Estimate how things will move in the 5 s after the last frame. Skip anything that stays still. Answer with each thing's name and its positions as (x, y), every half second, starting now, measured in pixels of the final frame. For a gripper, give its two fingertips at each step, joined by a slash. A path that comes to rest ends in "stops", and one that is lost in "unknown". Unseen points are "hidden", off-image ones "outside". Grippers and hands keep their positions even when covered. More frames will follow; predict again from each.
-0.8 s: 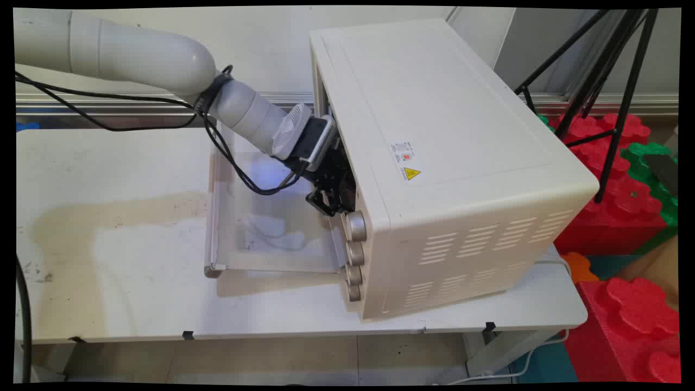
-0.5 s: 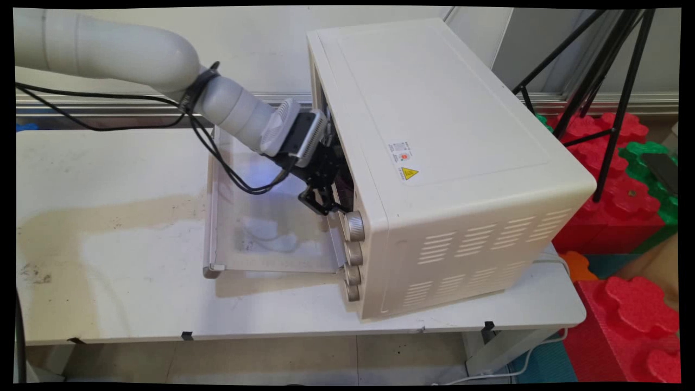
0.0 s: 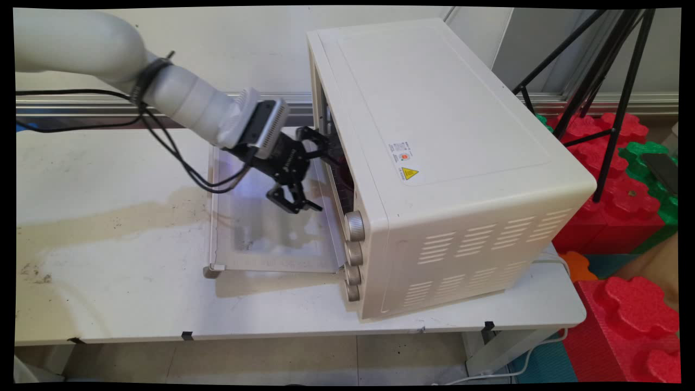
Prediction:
black two-finger gripper: (338, 164)/(321, 210) (304, 163)/(288, 209) (271, 163)/(255, 211) (239, 160)/(222, 209) (200, 160)/(183, 209) (171, 168)/(154, 215) (169, 184)/(154, 228) (184, 198)/(175, 236) (204, 213)/(200, 236) (210, 217)/(208, 226) (216, 213)/(215, 217)

